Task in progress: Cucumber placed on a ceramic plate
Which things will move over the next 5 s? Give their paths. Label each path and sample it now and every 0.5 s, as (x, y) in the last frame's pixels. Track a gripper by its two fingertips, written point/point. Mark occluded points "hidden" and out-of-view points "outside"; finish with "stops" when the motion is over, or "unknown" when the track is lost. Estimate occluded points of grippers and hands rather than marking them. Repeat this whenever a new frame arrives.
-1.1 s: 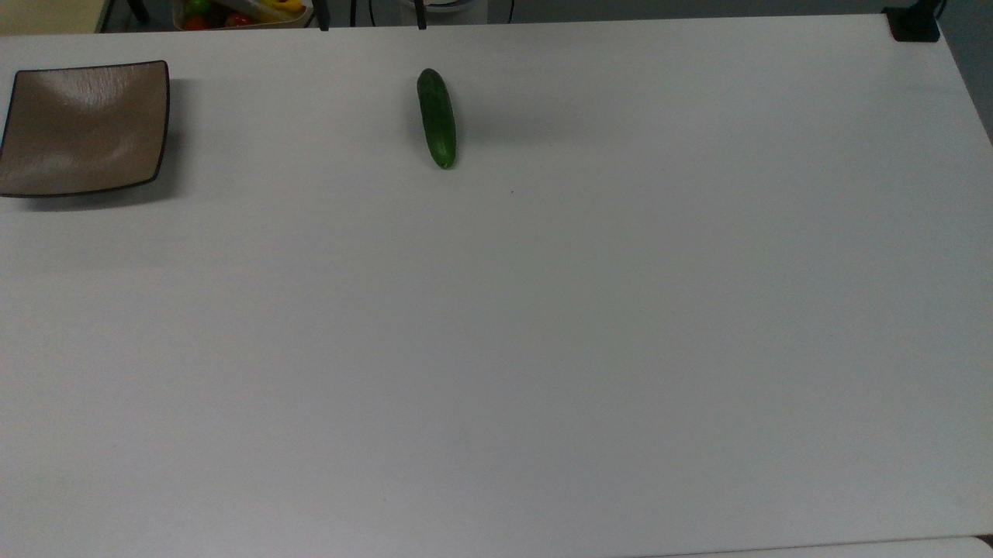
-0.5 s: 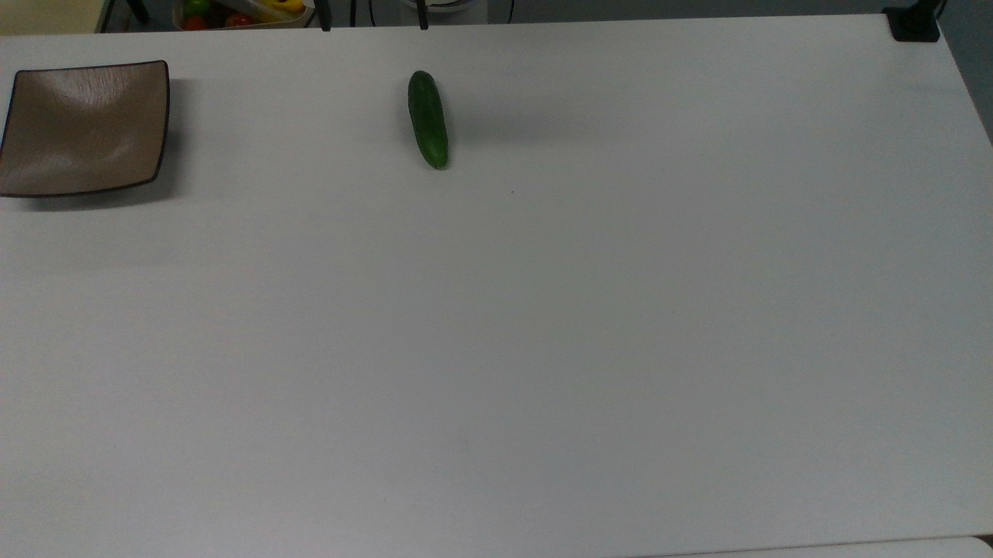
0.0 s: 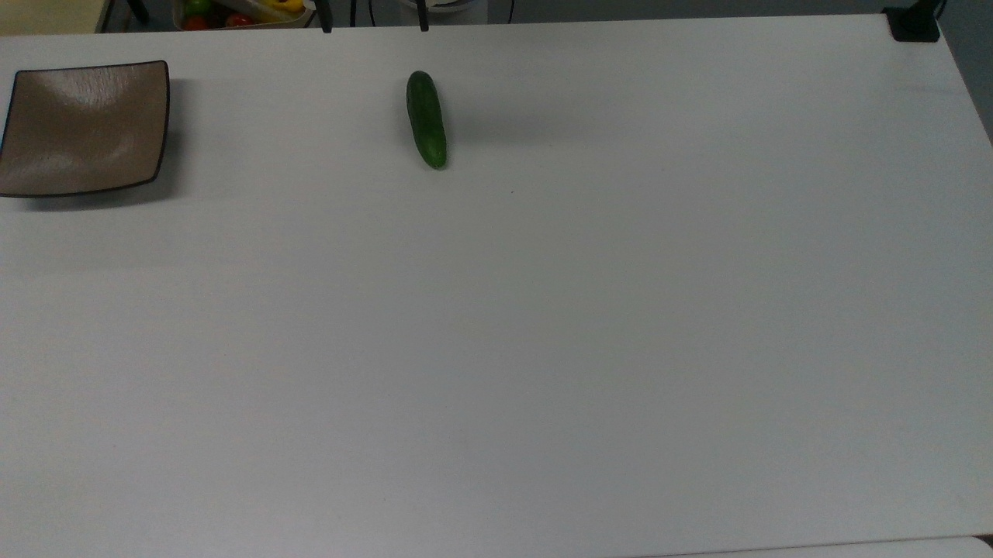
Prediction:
green cucumber: (427, 119) (426, 119) (423, 119) (424, 119) (426, 119) (425, 119) (422, 119) (426, 119) (428, 119) (421, 111) (393, 77)
gripper: (334, 26)/(422, 24) (349, 38)/(433, 34) (368, 56)/(446, 46) (394, 60)/(465, 48) (402, 61)/(467, 49) (406, 82)/(467, 71) (405, 106)/(464, 96) (403, 113)/(456, 104) (415, 114)/(443, 110) (410, 112)/(439, 108) (378, 69)/(412, 67)

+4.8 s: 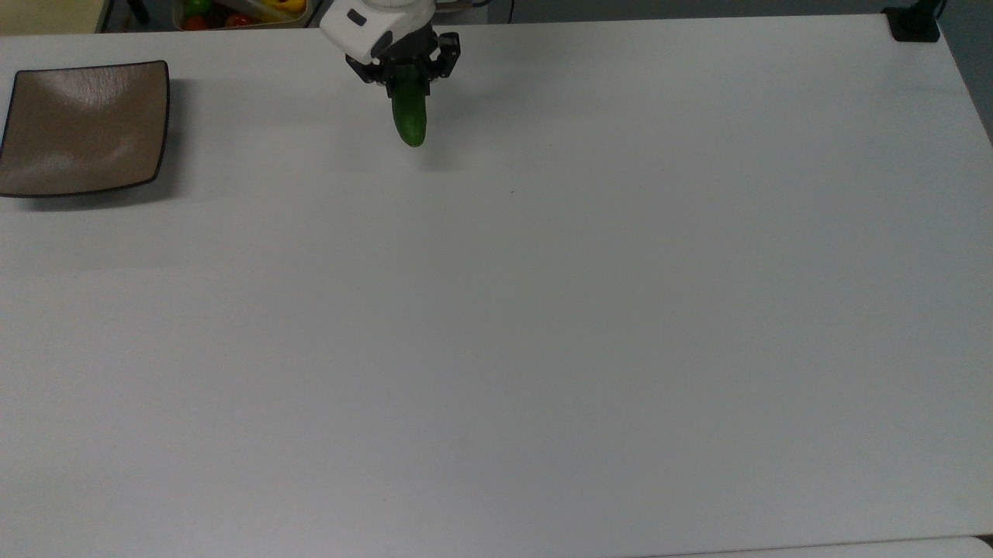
green cucumber: (408, 98) (372, 47) (304, 28) (195, 42) (102, 89) (88, 127) (85, 142) (65, 144) (85, 141) stops
gripper: (393, 89)/(425, 86) (356, 36)/(392, 34) (306, 20)/(343, 15) (169, 37)/(208, 32) (81, 91)/(119, 89) (75, 129)/(110, 127) (61, 129)/(117, 126) (19, 92)/(98, 92) (68, 8)/(153, 17) outside outside

